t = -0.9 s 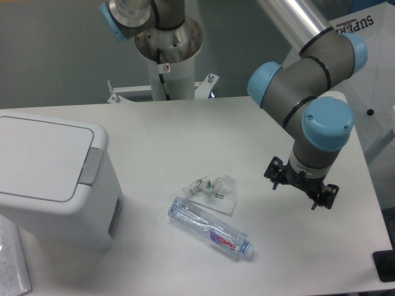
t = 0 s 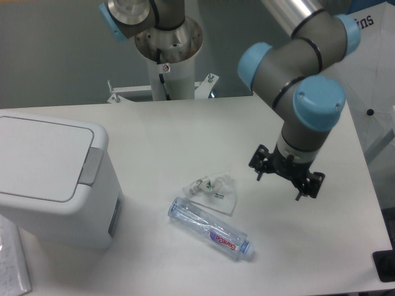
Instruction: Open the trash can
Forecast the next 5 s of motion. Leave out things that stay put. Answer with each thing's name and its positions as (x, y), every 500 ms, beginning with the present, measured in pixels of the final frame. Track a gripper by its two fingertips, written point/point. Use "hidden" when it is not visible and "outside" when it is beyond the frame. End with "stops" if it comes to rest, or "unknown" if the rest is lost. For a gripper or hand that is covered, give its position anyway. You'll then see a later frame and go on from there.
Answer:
gripper: (298, 197)/(262, 179) (262, 190)/(222, 177) (223, 193)/(180, 177) (178, 190)/(133, 168) (138, 201)/(90, 176) (135, 192)/(90, 169) (135, 190)/(92, 168) (141, 192)/(98, 172) stops

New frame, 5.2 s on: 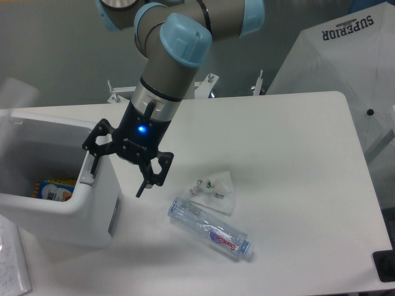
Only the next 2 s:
gripper: (136, 194)/(94, 174) (136, 194)/(94, 174) (140, 194)/(94, 173) (215, 201)/(167, 188) (288, 219)/(245, 207)

